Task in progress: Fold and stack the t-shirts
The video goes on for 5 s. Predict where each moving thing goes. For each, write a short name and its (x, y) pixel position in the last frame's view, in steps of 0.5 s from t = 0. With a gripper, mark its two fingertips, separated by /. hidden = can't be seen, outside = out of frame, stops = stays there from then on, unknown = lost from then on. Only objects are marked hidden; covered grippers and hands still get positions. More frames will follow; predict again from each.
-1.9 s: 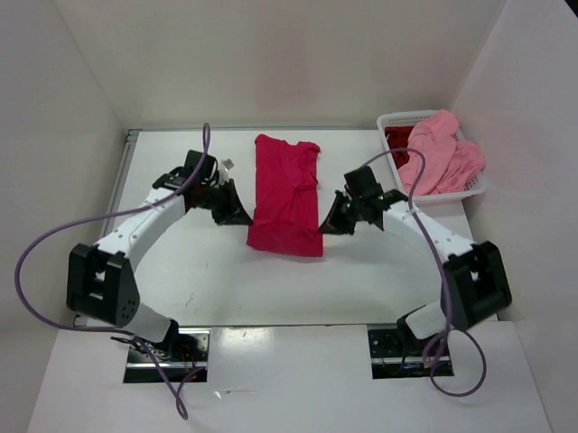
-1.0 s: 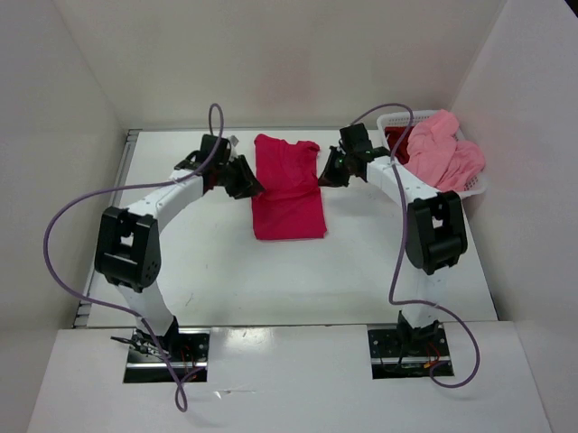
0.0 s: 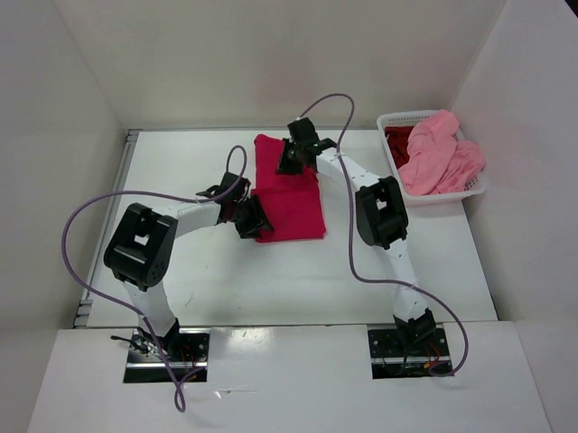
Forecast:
crimson t-shirt: (288, 189) (288, 189) (287, 191) (287, 198) (288, 210) (288, 203) (288, 195) (285, 194) (229, 177) (193, 167) (183, 164)
robot's left gripper: (262, 236)/(273, 230) (250, 234)/(263, 226) (258, 239)/(261, 237) (253, 250)/(253, 250) (255, 212)/(255, 212) (257, 177)/(257, 176) (237, 170)/(252, 158) (255, 201)/(269, 193) (242, 177)/(242, 177) (149, 193)/(156, 171) (183, 158)/(183, 158)
robot's right gripper: (277, 173)/(277, 173) (310, 206)/(313, 208) (319, 232)/(324, 235) (317, 255)/(317, 255) (325, 210)/(325, 210) (320, 172)/(320, 172) (313, 151)/(322, 156) (326, 169)/(327, 170) (328, 188)/(331, 190) stops

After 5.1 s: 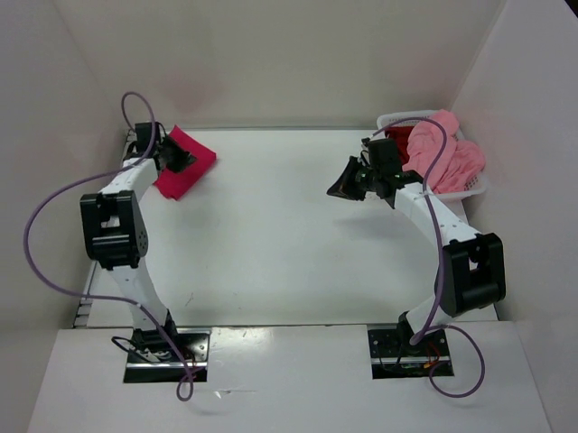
crimson t-shirt: (181, 163) (181, 163) (169, 160) (161, 160) stops
light pink t-shirt: (441, 157) (441, 157) (441, 157) (441, 157) (441, 157) (441, 157) (435, 147) (423, 126) (319, 131) (279, 211) (268, 220)
robot's left gripper: (195, 159)/(195, 159) (203, 175)/(204, 173) (190, 163)/(204, 145) (252, 200)/(270, 188) (265, 211)/(281, 204) (263, 212)/(279, 205) (264, 208)/(280, 201) (265, 194)/(281, 186) (211, 174)/(223, 160) (193, 177)/(204, 162) (243, 197)/(258, 191)
robot's right gripper: (329, 191)/(329, 191) (340, 185)/(340, 185) (398, 135)/(404, 141) (411, 155)/(419, 162) (412, 151)/(417, 155) (414, 157)/(418, 161) (428, 145)/(428, 145) (442, 88)/(442, 88) (353, 25)/(353, 25) (296, 126)/(296, 126) (265, 133)/(272, 135)

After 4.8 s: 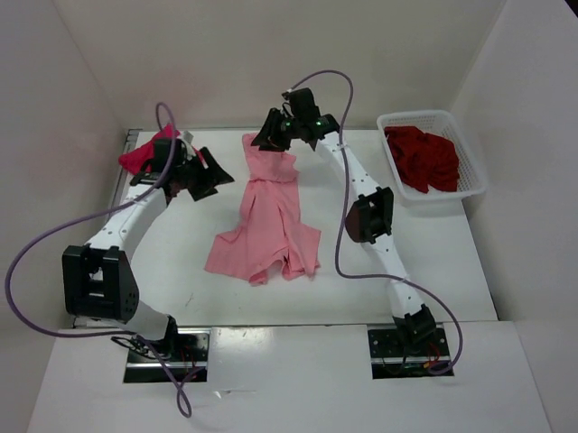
light pink t-shirt: (268, 219) (268, 221) (268, 221) (268, 221) (278, 215) (282, 212) (282, 212) (282, 212) (281, 212) (278, 213) (276, 214)
robot's left gripper: (218, 190)/(232, 179) (270, 205)/(286, 204) (242, 164)/(264, 161) (257, 170)/(260, 170) (219, 195)/(222, 194) (207, 205)/(224, 194) (227, 189)/(242, 186) (231, 189)/(235, 188) (218, 187)/(218, 187) (168, 213)/(173, 208) (162, 240)/(172, 226)
robot's right gripper: (253, 144)/(259, 147) (322, 101)/(323, 101) (319, 260)/(331, 266) (307, 259)/(313, 262) (327, 164)/(329, 165) (321, 212)/(322, 212) (332, 249)/(335, 251) (332, 250)/(335, 252) (331, 250)/(340, 257) (331, 249)/(342, 257) (340, 253)/(341, 254)

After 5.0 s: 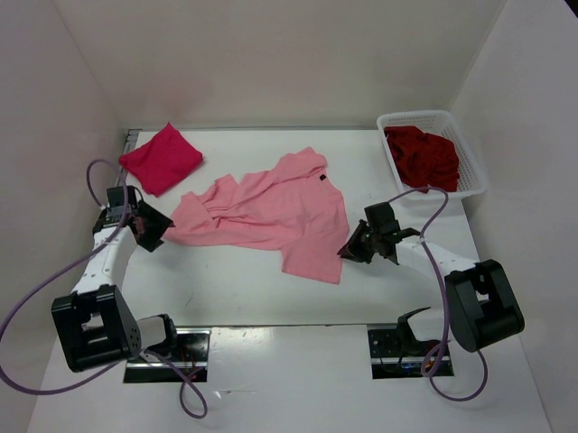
light pink t-shirt: (275, 214) (275, 214) (275, 214) (276, 214) (276, 214) (276, 212) (285, 161) (298, 147) (281, 176) (281, 131) (281, 136)
robot's left gripper: (162, 240)/(172, 226) (159, 245)/(164, 236) (165, 229)/(165, 229) (173, 229)/(173, 229) (176, 221)/(176, 221) (181, 220)/(181, 220) (178, 122)/(178, 122) (97, 60)/(97, 60) (156, 131)/(156, 131) (142, 80)/(142, 80) (158, 152)/(158, 152)
robot's right gripper: (340, 253)/(341, 254) (339, 254)/(344, 257) (340, 261)/(349, 268) (334, 268)/(340, 274) (336, 278)/(343, 284) (331, 272)/(331, 272) (362, 139)/(362, 139) (452, 37)/(452, 37) (360, 74)/(360, 74) (392, 22)/(392, 22) (384, 153)/(384, 153)

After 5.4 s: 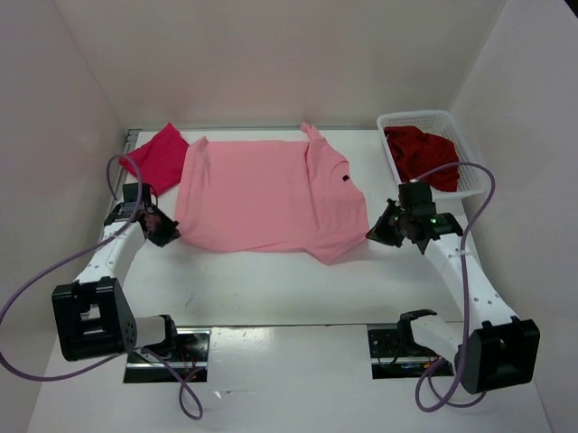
light pink t-shirt: (271, 196) (272, 194) (272, 188) (271, 184) (271, 184) (271, 184) (278, 192) (288, 204) (289, 209) stops
robot's left gripper: (178, 234)/(178, 234) (183, 230)/(183, 230) (185, 210)/(185, 210) (185, 204)/(188, 199) (178, 219)/(181, 213) (182, 226)/(184, 222) (184, 226)/(184, 226) (189, 247)/(189, 247) (179, 233)/(183, 226) (225, 231)/(225, 231) (224, 235)/(224, 235)
robot's right gripper: (368, 235)/(368, 235) (363, 228)/(363, 228) (357, 174)/(357, 174) (351, 163)/(354, 165) (363, 196)/(363, 196) (363, 213)/(370, 218) (371, 216)/(371, 216) (391, 237)/(391, 237) (385, 218)/(386, 219) (340, 232)/(346, 237) (338, 233)/(340, 235)

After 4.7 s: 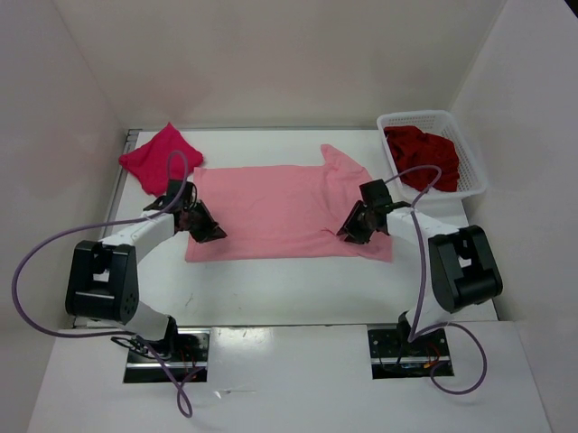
light pink t-shirt: (289, 211) (289, 211) (289, 211) (287, 216) (285, 222) (283, 228) (283, 230) (283, 230) (282, 230) (280, 232) (277, 235)
robot's left gripper: (225, 235)/(225, 235) (224, 236)/(224, 236) (228, 237)/(229, 237) (250, 246)/(250, 246) (236, 270)/(239, 268) (244, 238)/(250, 234) (246, 240)/(252, 236) (246, 240)/(252, 237) (246, 240)/(252, 237) (247, 240)/(253, 236) (244, 224)/(250, 220)
robot's right gripper: (339, 234)/(345, 239) (335, 220)/(336, 221) (312, 195)/(322, 201) (326, 235)/(326, 235) (317, 260)/(319, 261) (336, 165)/(337, 166) (336, 171)/(348, 175) (335, 171)/(344, 174) (343, 182)/(343, 182) (318, 224)/(323, 224) (340, 200)/(344, 202)

